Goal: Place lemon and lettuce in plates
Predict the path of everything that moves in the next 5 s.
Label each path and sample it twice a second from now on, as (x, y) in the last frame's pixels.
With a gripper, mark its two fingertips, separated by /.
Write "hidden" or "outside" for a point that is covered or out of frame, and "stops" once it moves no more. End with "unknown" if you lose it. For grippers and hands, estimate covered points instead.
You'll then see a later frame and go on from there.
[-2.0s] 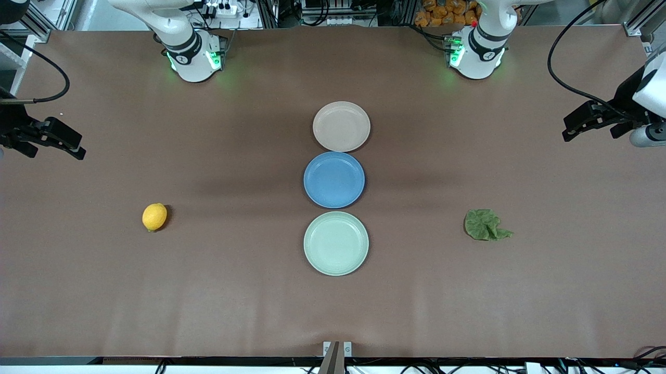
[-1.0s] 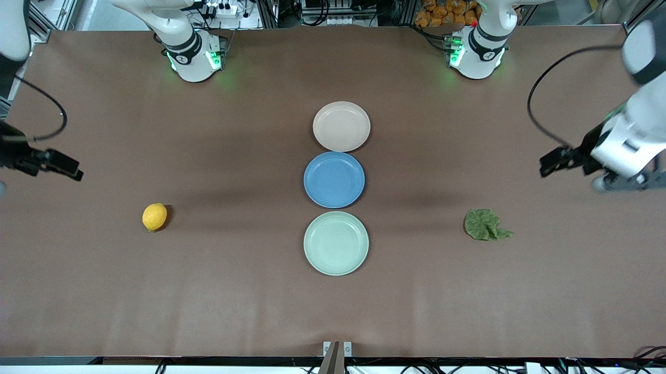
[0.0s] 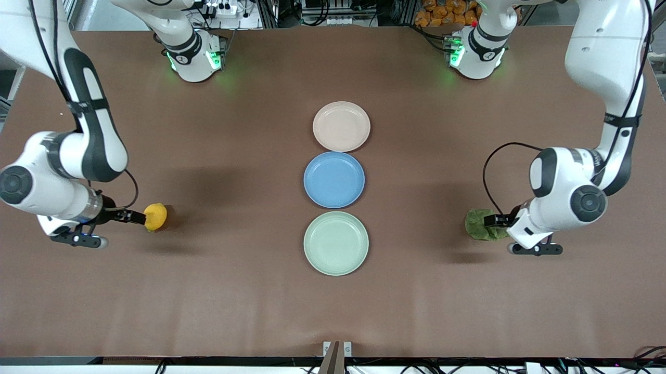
yellow lemon: (155, 217) (155, 217) (154, 217) (151, 216) (149, 218) (173, 213) (221, 201) (272, 181) (309, 154) (327, 139) (335, 133)
green lettuce leaf: (486, 225) (486, 225) (484, 226) (474, 230) (436, 230) (400, 229) (365, 228) (341, 228) (341, 229) stops
robot's left gripper: (489, 224)/(518, 224) (481, 231)/(507, 231) (483, 232)/(496, 233) (481, 239)/(482, 239) (446, 241)/(447, 241) (386, 227)/(387, 227) (353, 231)/(354, 231) (340, 231)/(346, 229) (336, 234)/(360, 228) (377, 235)/(406, 227) (414, 229)/(444, 220)
robot's right gripper: (113, 217)/(142, 221) (128, 219)/(154, 223) (134, 217)/(160, 222) (140, 219)/(157, 222) (139, 221)/(156, 223) (142, 228)/(161, 228) (192, 222)/(211, 223) (264, 184)/(283, 188) (299, 157)/(318, 162) (315, 141)/(332, 144) (322, 134)/(339, 138)

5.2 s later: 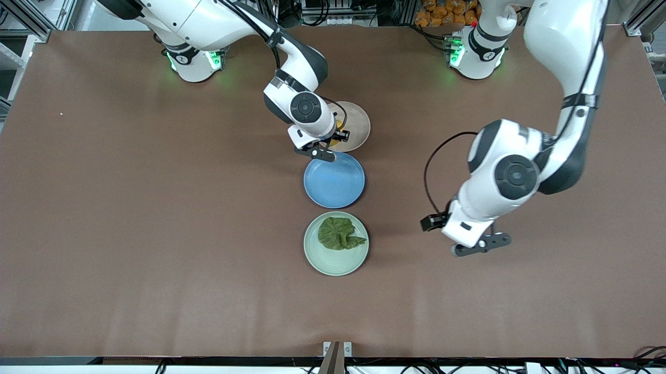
robot's left gripper: (429, 227)/(460, 219) (471, 210)/(507, 204) (496, 191)/(533, 183) (523, 172)/(563, 164) (557, 150)/(601, 145) (555, 145)/(598, 140) stops
robot's right gripper: (323, 134)/(340, 138) (328, 127)/(344, 131) (324, 126)/(349, 132) (319, 136)/(345, 142) (260, 186)/(288, 191) (159, 198)/(190, 205) (104, 173)/(143, 179) (65, 166)/(107, 171) (25, 156)/(69, 163) (28, 153)/(70, 161) (30, 147)/(71, 155)

